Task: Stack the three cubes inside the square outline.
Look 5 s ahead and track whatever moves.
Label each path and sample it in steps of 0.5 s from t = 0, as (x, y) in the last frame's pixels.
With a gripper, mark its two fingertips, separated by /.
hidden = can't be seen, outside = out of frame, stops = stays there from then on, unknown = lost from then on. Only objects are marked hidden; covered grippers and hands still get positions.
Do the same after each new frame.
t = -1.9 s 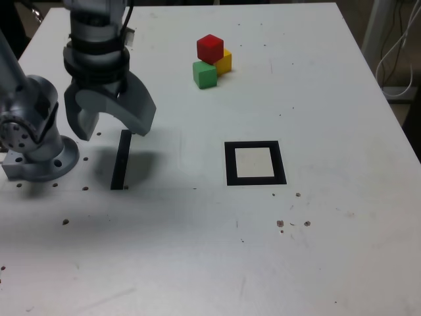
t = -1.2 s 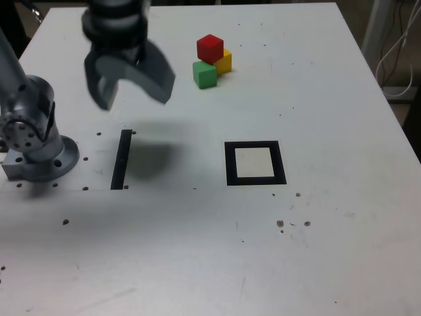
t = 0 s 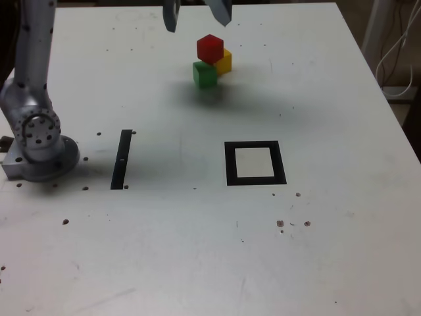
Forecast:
red cube: (210, 49) (210, 49) (210, 49) (210, 49) (214, 58) (222, 81) (226, 132) (227, 144) stops
gripper: (225, 37)/(177, 24) (227, 50)/(185, 35) (236, 64)/(197, 46) (226, 66)/(196, 52) (211, 53)/(201, 49) (221, 37)/(212, 33) (226, 68)/(203, 58) (246, 122)/(193, 98) (244, 135)/(188, 116) (248, 141)/(193, 127) (246, 161)/(197, 148)

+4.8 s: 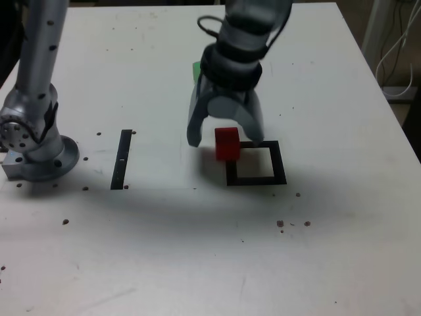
red cube: (227, 144) (227, 144) (229, 144) (236, 146) (246, 151) (255, 157) (259, 156) stops
gripper: (250, 151)/(197, 136) (242, 162)/(203, 151) (238, 157)/(215, 152) (235, 157)/(222, 154) (250, 159)/(236, 157) (267, 172)/(242, 168) (295, 170)/(243, 163) (279, 131)/(221, 124) (245, 70)/(190, 68) (220, 57)/(173, 56) (238, 51)/(192, 49)

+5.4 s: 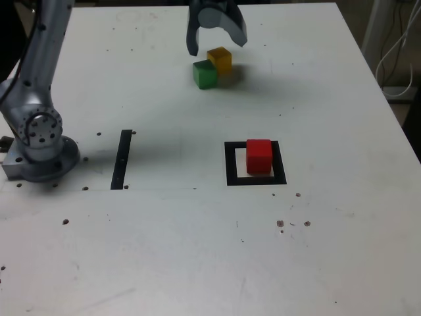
yellow cube: (219, 61) (219, 61) (219, 61) (218, 61) (220, 55) (227, 63) (240, 81) stops
gripper: (241, 55)/(197, 48) (245, 64)/(204, 54) (241, 75)/(205, 66) (232, 76)/(208, 70) (221, 69)/(210, 66) (225, 56)/(217, 55) (246, 60)/(228, 57) (269, 69)/(218, 60) (269, 82)/(223, 69) (269, 95)/(228, 82) (259, 98)/(228, 87)

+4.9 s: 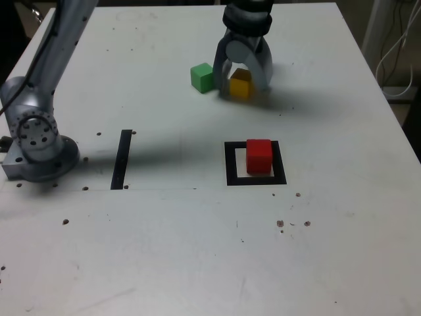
yellow cube: (241, 84) (236, 84) (234, 75) (240, 64) (260, 113) (257, 127) (260, 135) (261, 138) stops
gripper: (261, 97)/(229, 86) (243, 96)/(227, 91) (237, 85)/(229, 82) (243, 76)/(233, 74) (260, 125)/(249, 123) (254, 142)/(243, 140) (270, 152)/(250, 148) (289, 156)/(246, 148) (294, 155)/(238, 144) (266, 88)/(211, 79) (225, 63)/(179, 57)

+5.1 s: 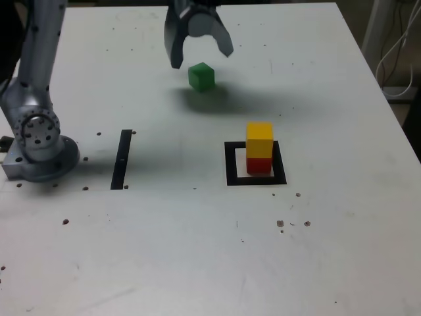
green cube: (201, 78) (201, 78) (202, 78) (205, 78) (209, 76) (223, 81) (240, 87) (257, 94) (256, 103) (256, 111) (255, 120)
gripper: (222, 68)/(177, 61) (226, 83)/(186, 74) (217, 93)/(183, 86) (206, 89)/(192, 87) (207, 86)/(199, 85) (212, 72)/(209, 71) (238, 79)/(234, 79) (246, 107)/(242, 106) (248, 118)/(241, 117) (251, 128)/(241, 125) (278, 145)/(240, 133)

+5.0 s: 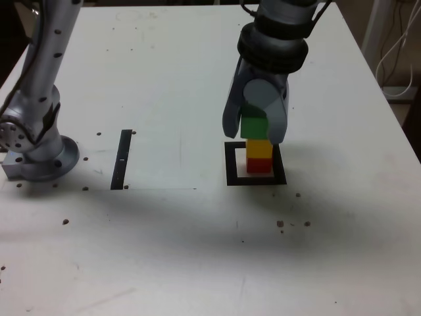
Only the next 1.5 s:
green cube: (255, 120) (258, 122) (261, 124) (263, 125)
gripper: (278, 145)/(240, 133) (299, 157)/(239, 138) (299, 143)/(237, 125) (233, 107)/(168, 90)

